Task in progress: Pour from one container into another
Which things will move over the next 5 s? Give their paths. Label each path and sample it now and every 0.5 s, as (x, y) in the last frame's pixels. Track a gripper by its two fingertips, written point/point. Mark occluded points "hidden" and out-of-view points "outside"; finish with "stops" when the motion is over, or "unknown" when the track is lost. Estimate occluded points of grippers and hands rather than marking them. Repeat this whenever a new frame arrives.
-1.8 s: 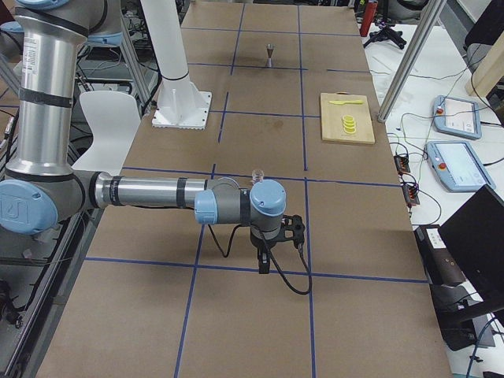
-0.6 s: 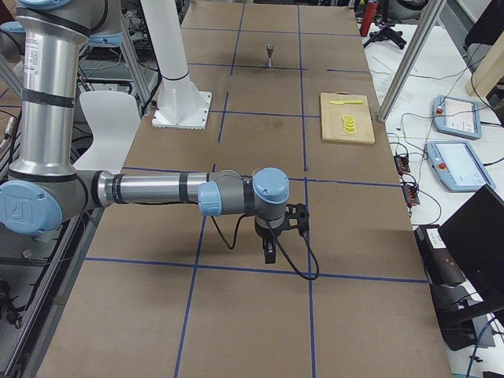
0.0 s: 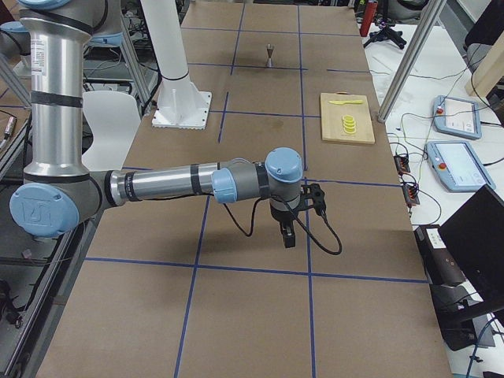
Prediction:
robot's left gripper: outside/(283, 2) outside/(289, 1) outside outside outside/(301, 4) outside/(291, 5) outside/(285, 1) (288, 2)/(283, 8) (283, 17)/(279, 24) (277, 27)/(273, 35) (272, 40)/(268, 48)
robot's right gripper: (282, 219)/(288, 245) (286, 216)/(292, 241) (291, 210)/(298, 235) (292, 209)/(300, 233) (292, 209)/(299, 234) (290, 210)/(297, 235) (289, 211)/(296, 236) (288, 213)/(295, 238) (287, 214)/(293, 240) stops

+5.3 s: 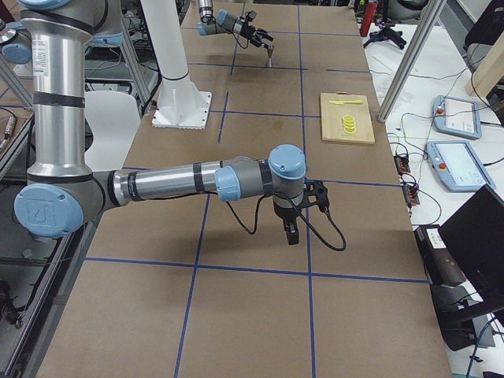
robot's left gripper: (271, 45)/(267, 52) (271, 50)/(266, 57) (270, 54)/(266, 62) (270, 56)/(266, 64) (270, 57)/(266, 64) (271, 58)/(267, 64) (270, 59)/(267, 65) (270, 59)/(267, 65) (271, 60)/(268, 64) stops

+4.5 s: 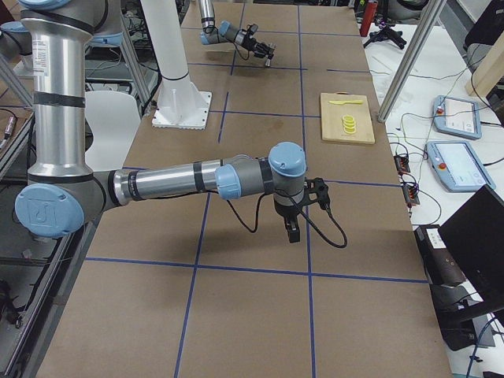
steel jigger: (270, 55) (271, 53) (272, 51) (278, 54) (285, 58) (290, 63) (289, 71) (289, 78) stops
robot's left gripper: (271, 61)/(270, 63) (271, 59)/(269, 61) (273, 56)/(271, 58) (280, 52)/(277, 54) (285, 61)/(282, 62) (289, 75)/(285, 75) (288, 86)/(284, 86) stops
robot's right gripper: (286, 214)/(293, 239) (286, 215)/(292, 240) (286, 216)/(292, 241) (286, 216)/(292, 242) (286, 217)/(292, 242) (286, 216)/(292, 241) (287, 214)/(292, 239) (290, 195)/(293, 220) (284, 155)/(284, 176) (269, 149)/(271, 169) (265, 150)/(265, 169)

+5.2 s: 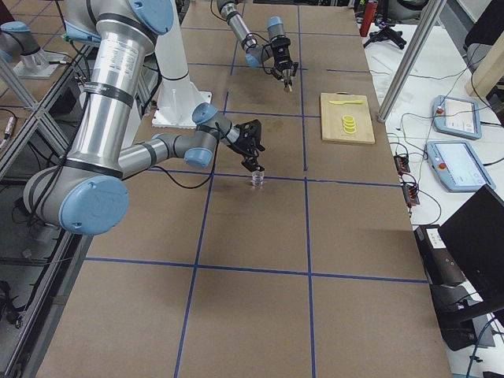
small clear glass cup: (257, 178) (257, 178) (257, 178) (257, 178) (257, 178) (257, 178) (258, 178) (258, 177) (259, 174) (262, 163) (274, 148)
robot's right gripper: (264, 152)/(264, 170) (263, 158)/(262, 175) (263, 162)/(262, 178) (263, 165)/(262, 181) (264, 169)/(262, 185) (264, 172)/(263, 187) (264, 175)/(264, 185) (265, 176)/(264, 184) (265, 173)/(265, 181) (268, 161)/(269, 169) (279, 149)/(281, 156)

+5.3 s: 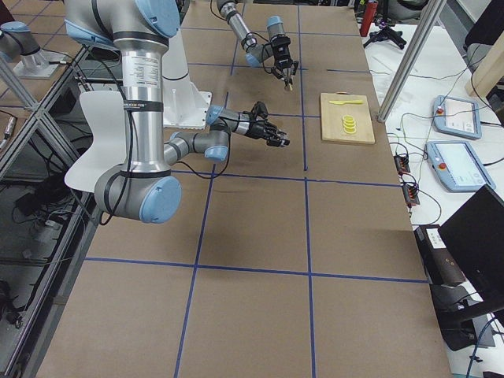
small clear glass cup: (282, 139) (290, 109) (296, 87) (295, 81) (294, 74) (292, 71) stops
robot's right gripper: (287, 136)/(290, 143) (299, 102)/(302, 108) (300, 87)/(303, 93) (300, 82)/(303, 87) (296, 77)/(299, 79) (295, 73)/(299, 74) (295, 74)/(299, 73) (294, 74)/(297, 72) stops

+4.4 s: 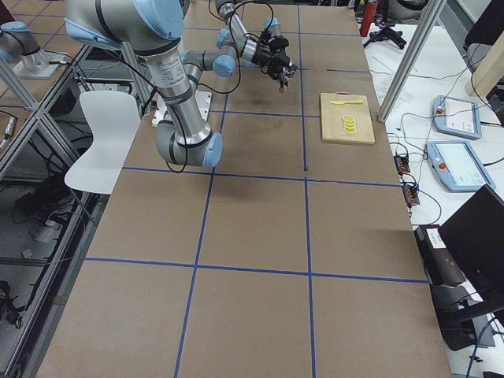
robot's right gripper: (293, 74)/(297, 70) (293, 74)/(297, 69) (293, 73)/(298, 68) (294, 73)/(298, 67) (294, 73)/(298, 67) (294, 73)/(298, 66) (294, 72)/(299, 65) (294, 72)/(298, 65) (294, 72)/(298, 64) (294, 67)/(299, 60) (294, 65)/(299, 58)

